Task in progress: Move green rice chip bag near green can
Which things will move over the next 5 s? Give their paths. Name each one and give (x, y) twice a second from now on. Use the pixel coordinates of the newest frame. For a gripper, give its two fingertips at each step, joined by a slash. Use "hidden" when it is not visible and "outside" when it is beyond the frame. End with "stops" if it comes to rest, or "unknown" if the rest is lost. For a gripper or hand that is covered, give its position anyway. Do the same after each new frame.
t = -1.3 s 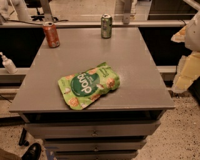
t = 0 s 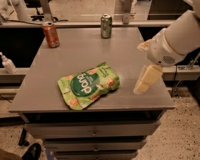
green rice chip bag: (88, 86) (88, 86) (88, 86) (88, 85) (88, 84) (92, 81) (106, 74) (106, 73) (108, 68) (114, 56) (115, 48)
white gripper with yellow fingers: (137, 92)/(138, 48) (122, 94)/(126, 54) (112, 94)/(120, 58) (110, 90)/(115, 66) (107, 85)/(110, 73) (110, 78)/(111, 75) (122, 67)/(124, 64) (122, 65)/(123, 62) (123, 60)/(124, 57) (129, 48)/(129, 46) (130, 40)/(130, 38)

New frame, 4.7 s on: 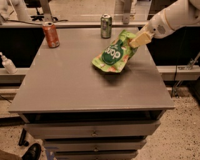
green rice chip bag: (116, 52) (115, 45) (115, 39) (116, 38) (115, 40) stops
white gripper with yellow fingers: (130, 45)/(131, 42) (129, 38)/(130, 36) (128, 32)/(129, 29) (128, 31)/(128, 29) (127, 34)/(127, 32) (126, 35)/(127, 32) (126, 36)/(127, 33) (124, 41)/(128, 31) (122, 47)/(129, 30) (125, 46)/(132, 27) (125, 46)/(134, 24)

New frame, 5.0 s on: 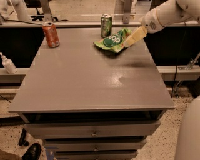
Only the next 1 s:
white gripper with yellow fingers: (125, 46)/(134, 24) (125, 51)/(133, 24) (132, 56)/(133, 26)

